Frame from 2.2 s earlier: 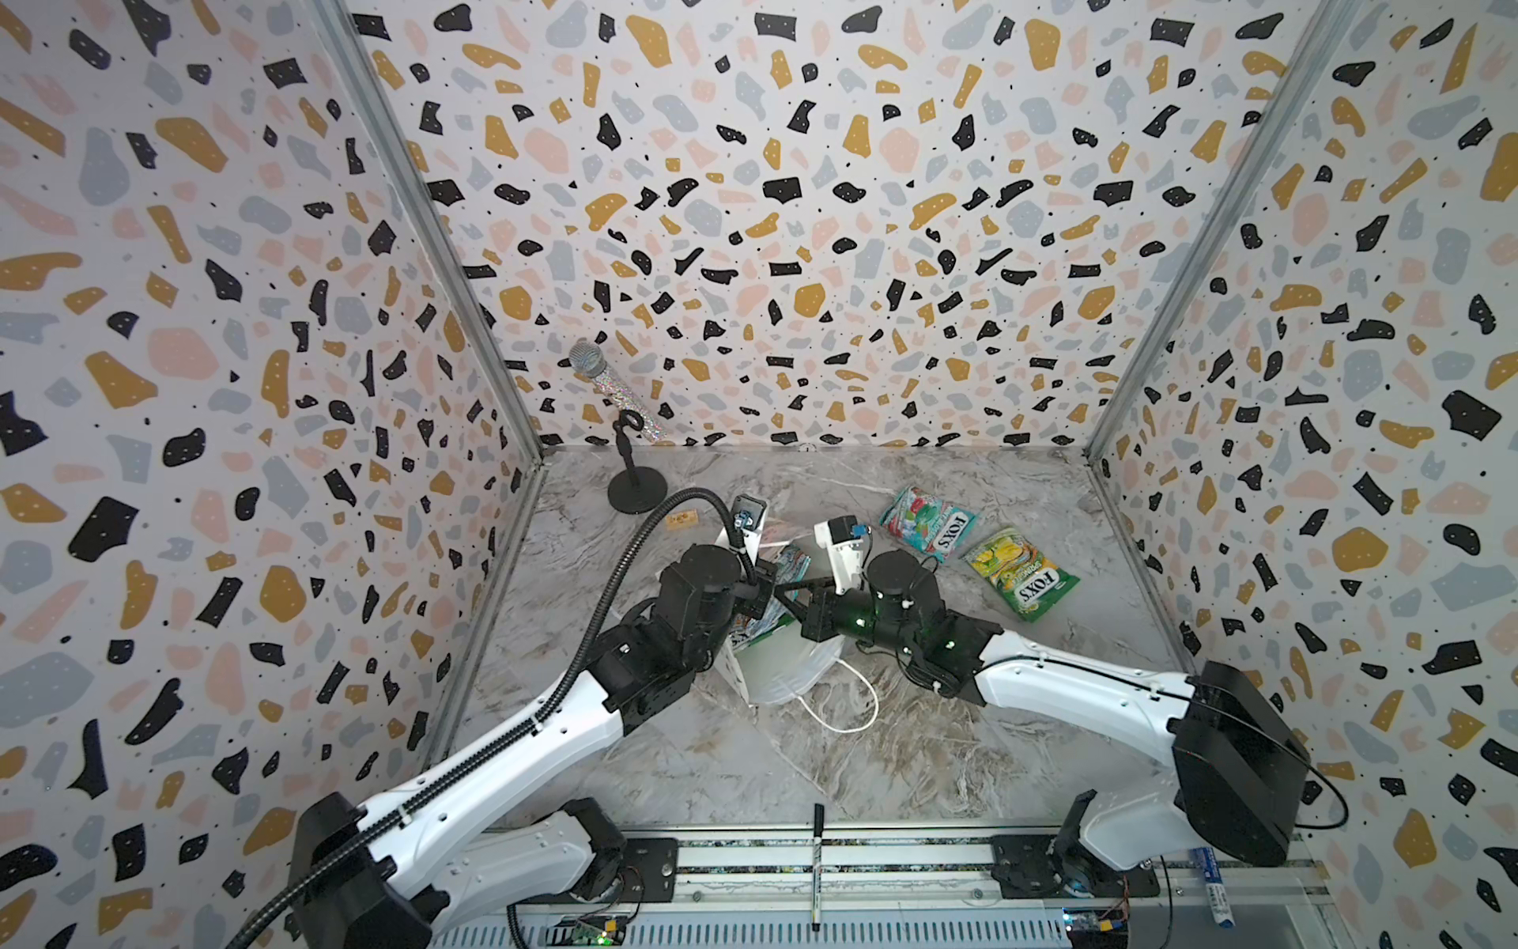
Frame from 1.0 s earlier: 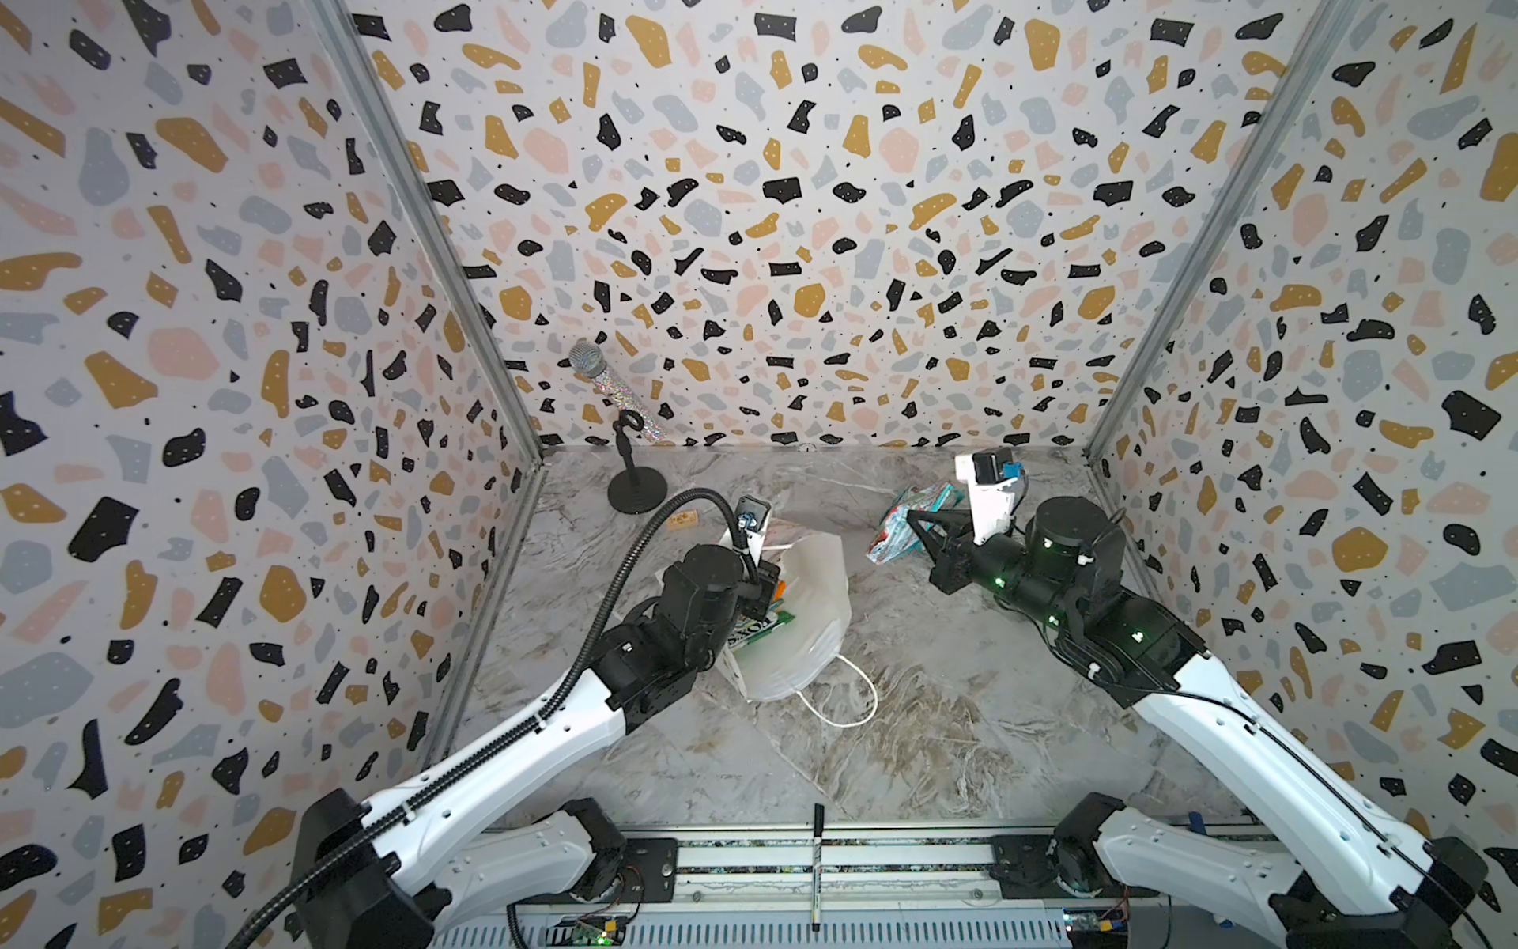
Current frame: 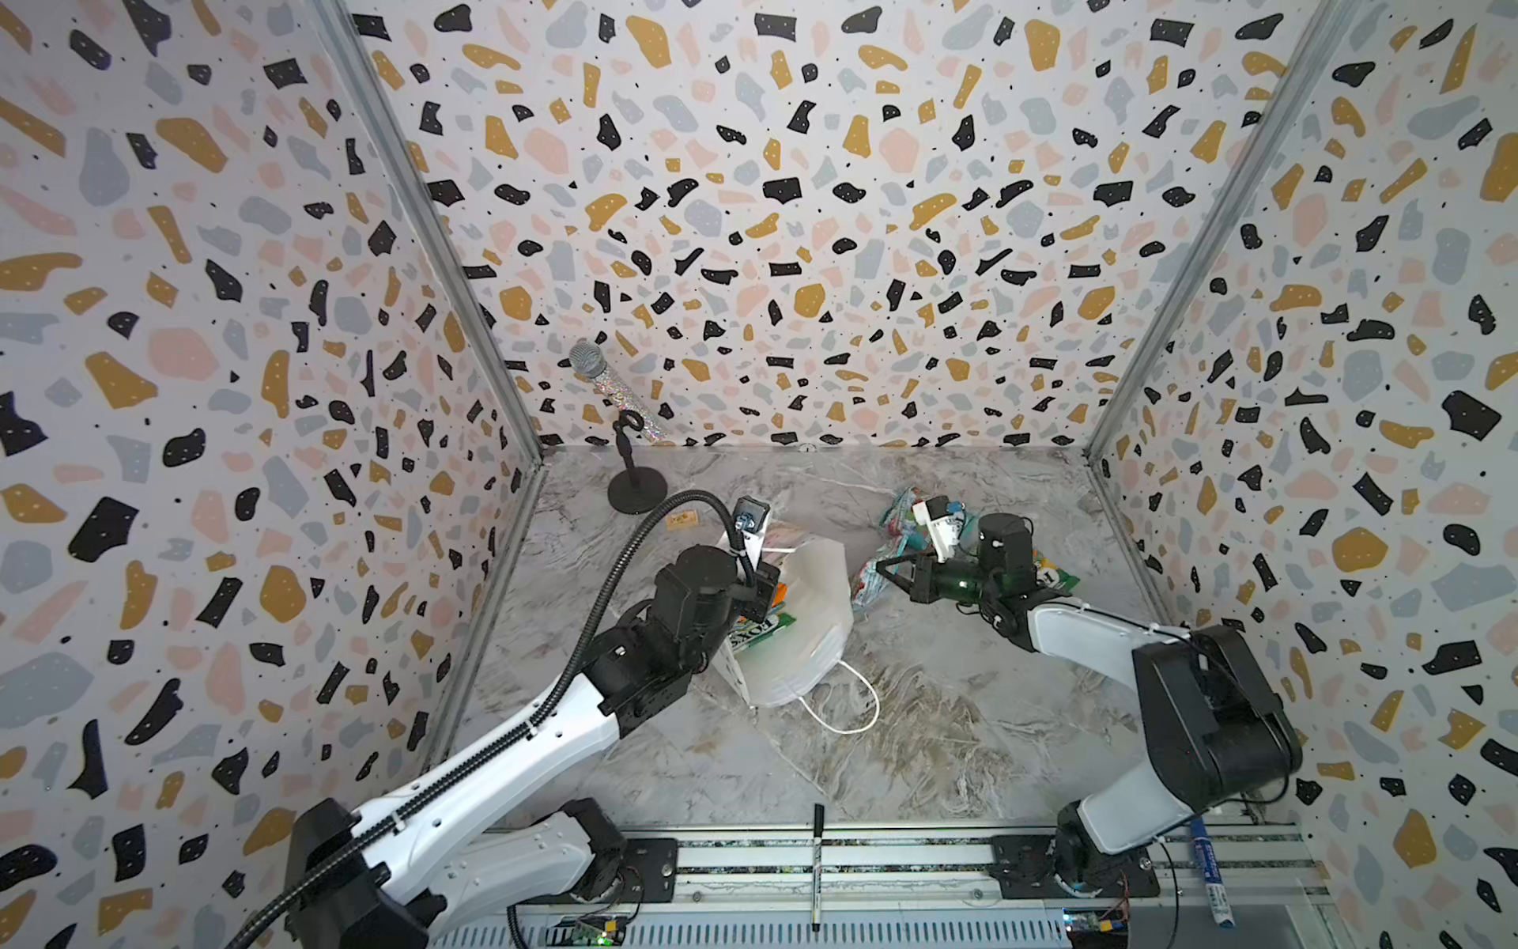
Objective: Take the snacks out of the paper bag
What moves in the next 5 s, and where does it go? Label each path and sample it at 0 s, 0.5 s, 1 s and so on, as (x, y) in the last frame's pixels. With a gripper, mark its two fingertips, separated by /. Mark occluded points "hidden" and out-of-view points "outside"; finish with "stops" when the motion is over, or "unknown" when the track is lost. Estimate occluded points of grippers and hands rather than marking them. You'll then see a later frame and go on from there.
robot's right gripper: (878, 566)/(878, 566) (890, 583)/(890, 583) (904, 597)/(905, 597) (904, 588)/(924, 590) (918, 571)/(939, 572) (856, 619)/(869, 606) (782, 658)/(794, 644) (753, 636)/(766, 634) (741, 613)/(754, 616) stops

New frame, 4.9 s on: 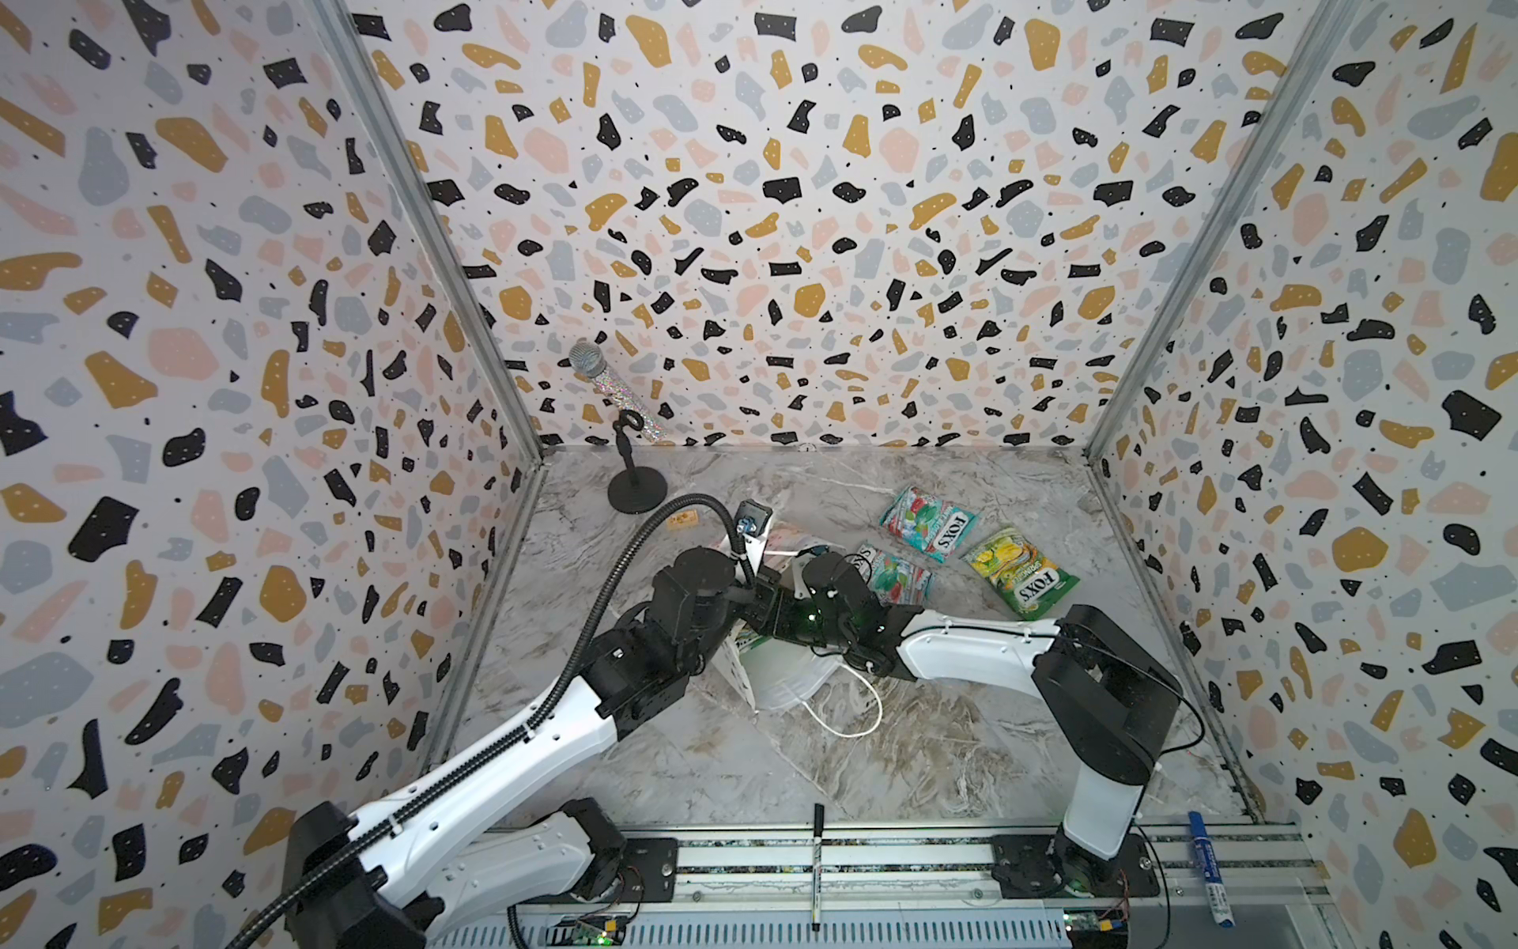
orange candy packet: hidden hidden hidden (759, 606) (801, 593) (855, 577) (897, 586) (934, 608) (954, 621) (955, 624) (958, 634)
robot's right gripper: (739, 606)/(762, 613) (733, 596)/(757, 603) (741, 598)/(741, 598) (751, 600)/(751, 600) (779, 594)/(780, 594) (840, 581)/(841, 580) (943, 545)/(944, 544) (973, 604)/(974, 604) (958, 604)/(959, 604) (965, 619)/(977, 620) (982, 620)/(1015, 624)

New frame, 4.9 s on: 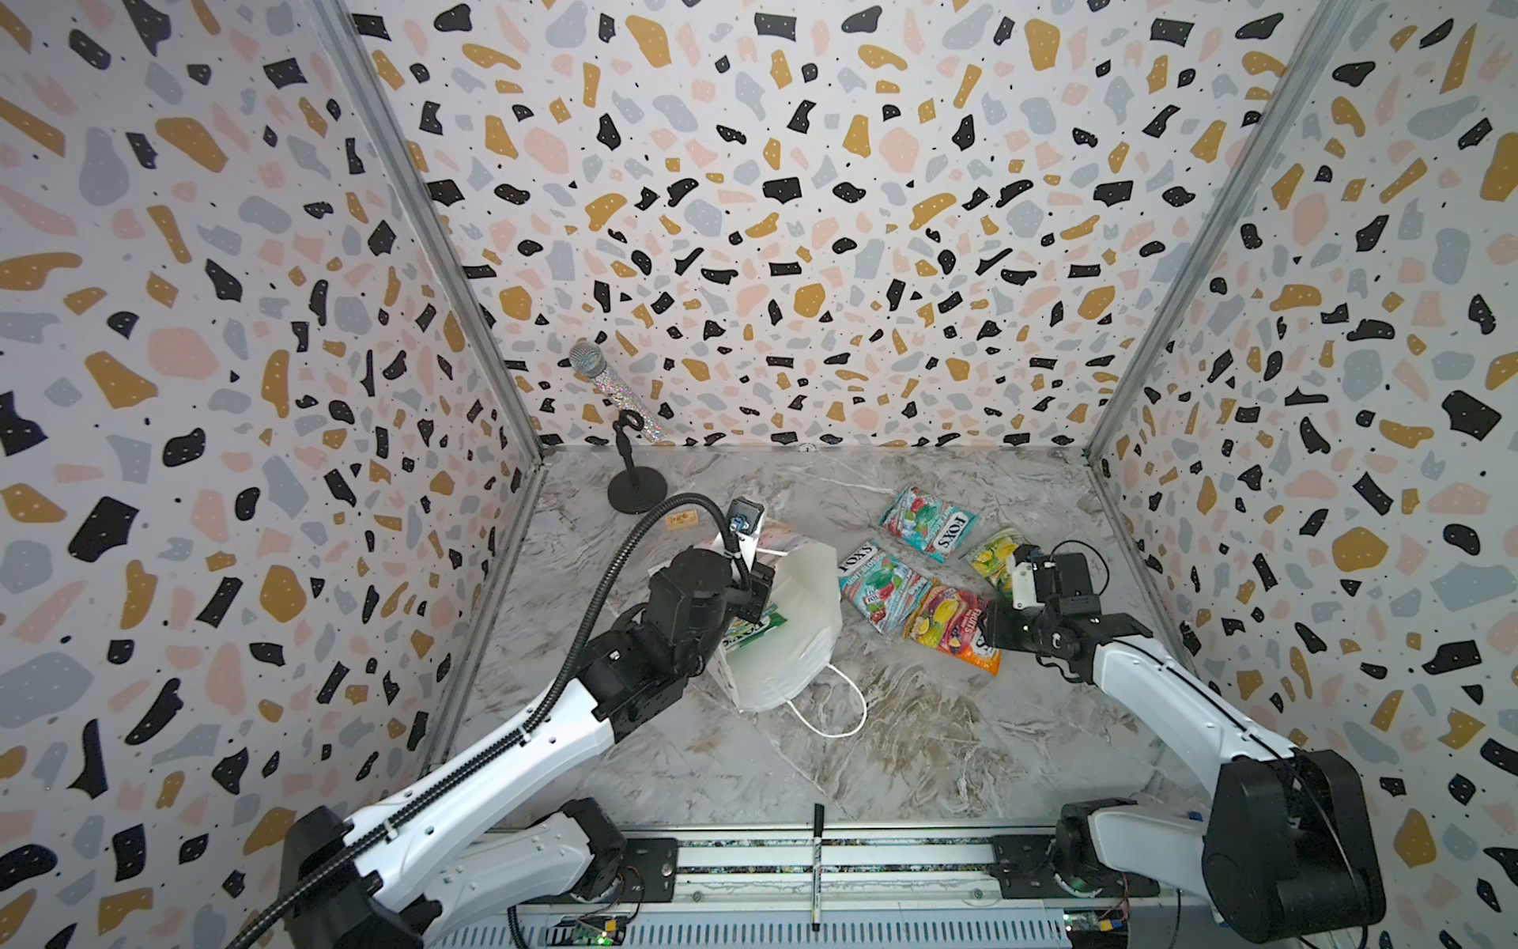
robot's right gripper: (977, 621)/(1004, 625) (973, 592)/(1005, 596) (883, 607)/(901, 600) (806, 650)/(821, 637) (757, 658)/(773, 649) (740, 635)/(759, 633) (741, 623)/(763, 625) (733, 617)/(751, 622) (731, 617)/(731, 617) (735, 617)/(735, 617) (756, 622)/(756, 622)

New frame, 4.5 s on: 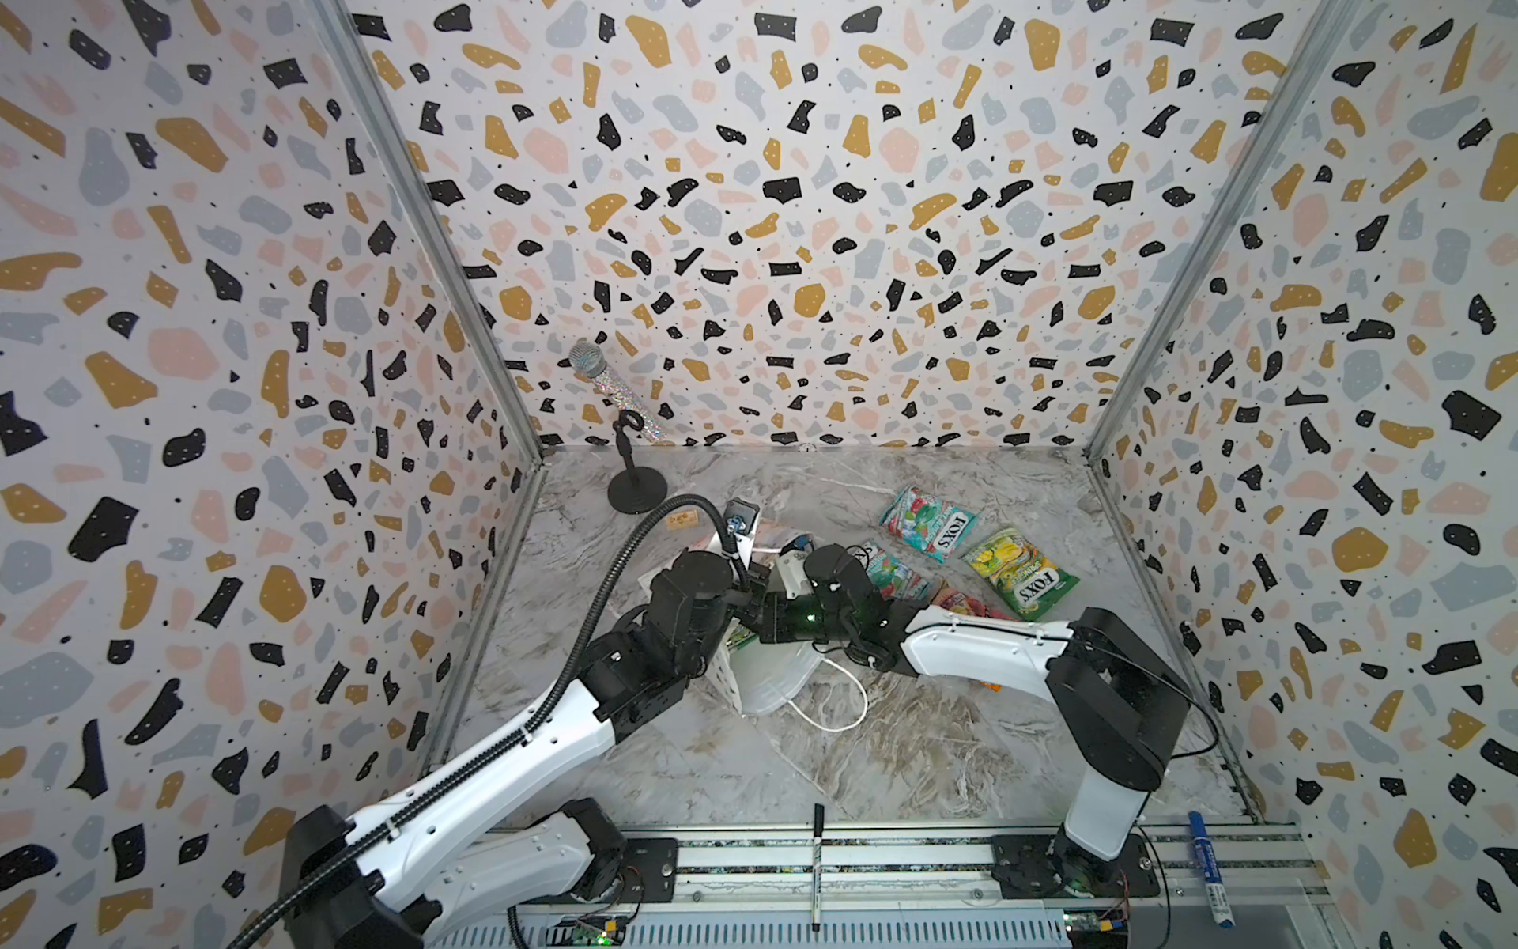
white paper bag: (745, 612) (733, 607) (721, 603) (721, 603) (709, 612) stops
green and yellow candy packet: (747, 626) (766, 620) (785, 614) (847, 581) (899, 610) (870, 643) (843, 643) (833, 645) stops
robot's right gripper: (735, 617)/(735, 617) (756, 622)/(756, 622) (789, 605)/(790, 605) (854, 566)/(855, 566) (914, 600)/(915, 600) (873, 640)/(873, 640) (839, 640)/(839, 640) (842, 646)/(842, 646) (850, 655)/(851, 655) (851, 654)/(865, 647) (865, 633)/(885, 621)

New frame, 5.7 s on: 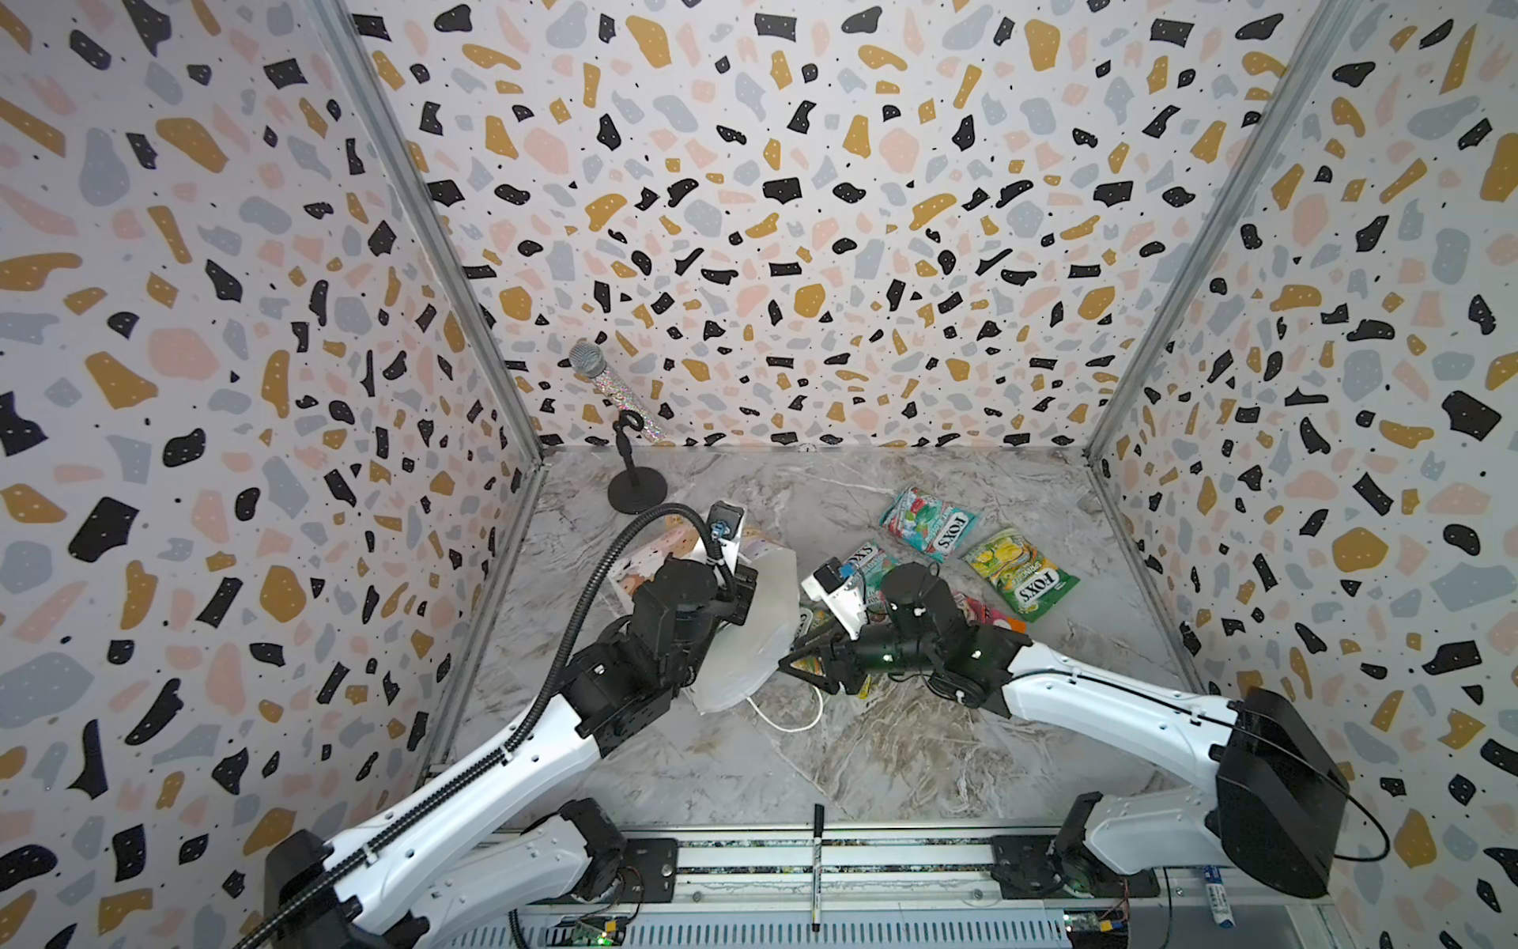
green and yellow candy packet: hidden hidden hidden hidden hidden hidden hidden hidden (726, 624) (742, 619) (777, 598)
robot's right gripper: (781, 663)/(795, 646) (734, 678)/(746, 668) (718, 665)/(735, 658) (722, 640)/(744, 637) (709, 624)/(730, 628) (707, 620)/(727, 628) (705, 620)/(709, 622) (715, 621)/(715, 622) (725, 617)/(726, 617) (742, 616)/(743, 616) (774, 606)/(775, 606)

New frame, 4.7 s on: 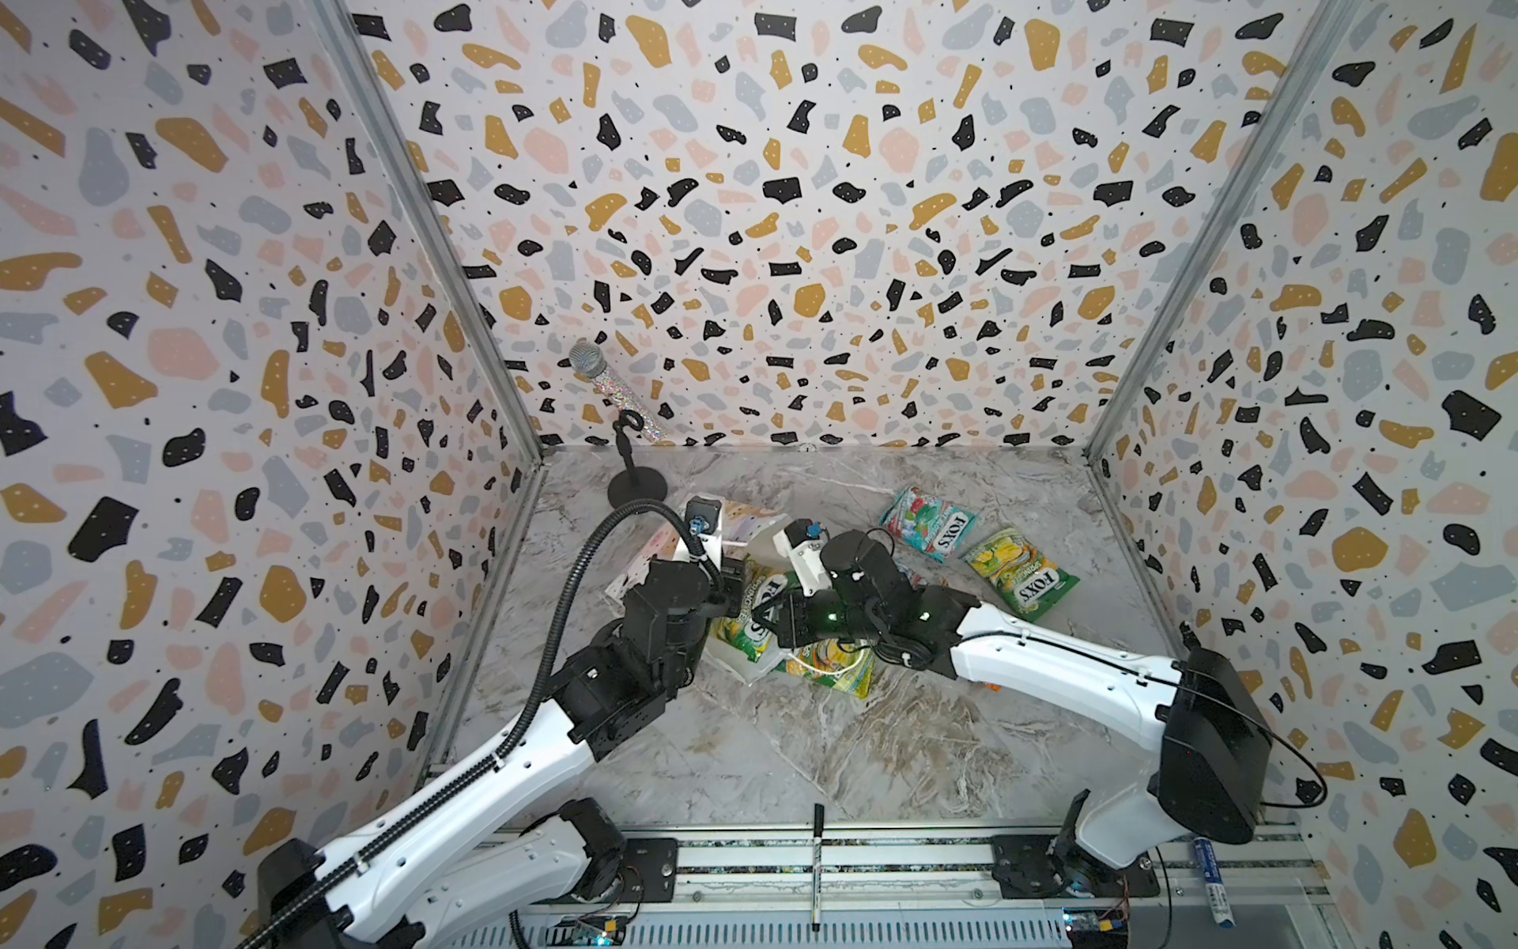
green and yellow candy packet: (752, 617) (795, 586) (872, 587) (921, 618) (921, 669) (914, 687) (919, 694) (929, 701) stops
robot's right gripper: (753, 614)/(754, 614) (799, 590)/(800, 590) (885, 561)/(886, 561) (927, 622)/(928, 622) (930, 686)/(930, 686) (927, 692)/(928, 692) (928, 696)/(952, 700) (951, 677)/(988, 686) (898, 661)/(923, 662) (816, 692)/(836, 688) (809, 678)/(810, 678)

